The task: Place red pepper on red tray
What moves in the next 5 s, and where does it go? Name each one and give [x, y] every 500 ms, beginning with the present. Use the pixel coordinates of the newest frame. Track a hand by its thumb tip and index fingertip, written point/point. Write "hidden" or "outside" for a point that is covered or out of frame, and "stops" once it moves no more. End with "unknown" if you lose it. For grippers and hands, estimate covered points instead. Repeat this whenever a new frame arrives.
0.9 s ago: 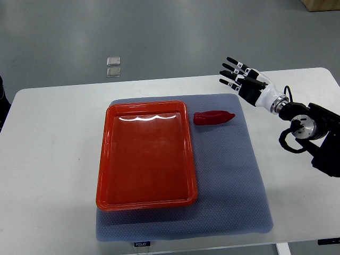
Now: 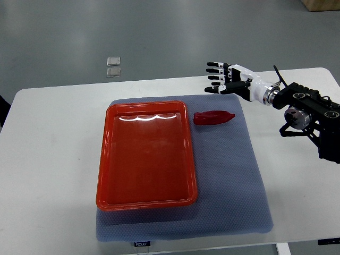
red pepper: [213, 118] [213, 118] [213, 118] [212, 116] [210, 116] [206, 110] [184, 97] [125, 137] [149, 149] [148, 147] [150, 148]
five-fingered robot hand: [205, 90]/[207, 64] [208, 115]/[194, 85] [213, 121]/[199, 98] [216, 122]/[204, 106] [215, 121]/[205, 108] [212, 115]/[202, 102] [192, 102]/[180, 89] [134, 138]/[118, 130] [157, 150]/[143, 143] [154, 145]/[126, 120] [173, 96]/[169, 65]

